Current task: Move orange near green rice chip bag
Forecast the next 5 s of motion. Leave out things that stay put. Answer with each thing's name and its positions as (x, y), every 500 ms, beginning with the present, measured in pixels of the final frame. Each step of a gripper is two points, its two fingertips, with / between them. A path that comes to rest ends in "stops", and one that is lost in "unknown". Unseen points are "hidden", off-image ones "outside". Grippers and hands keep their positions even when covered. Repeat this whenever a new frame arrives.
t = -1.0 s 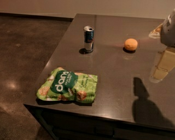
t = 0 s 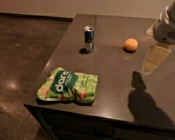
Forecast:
orange: (131, 45) (131, 45) (131, 45) (131, 45) (131, 45) (131, 45) (131, 45) (131, 45) (131, 44) (133, 44) (135, 46)
robot gripper: (145, 73)/(148, 32) (141, 66)/(149, 32) (136, 58)/(151, 32) (132, 53)/(151, 32) (127, 50)/(147, 32) (123, 49)/(144, 33) (122, 48)/(141, 35) (121, 48)/(138, 36) (124, 46)/(132, 39) (126, 46)/(132, 39) (128, 49)/(133, 40)

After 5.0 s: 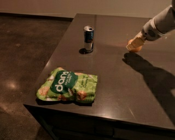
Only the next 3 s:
orange: (135, 46) (131, 51) (124, 58) (118, 65) (112, 70) (109, 72) (109, 71)
robot gripper: (128, 49)/(133, 40) (127, 56)/(129, 44) (122, 65)/(121, 50) (116, 72)/(114, 57) (112, 77)/(107, 62) (109, 79)/(105, 64) (108, 79)/(104, 64)

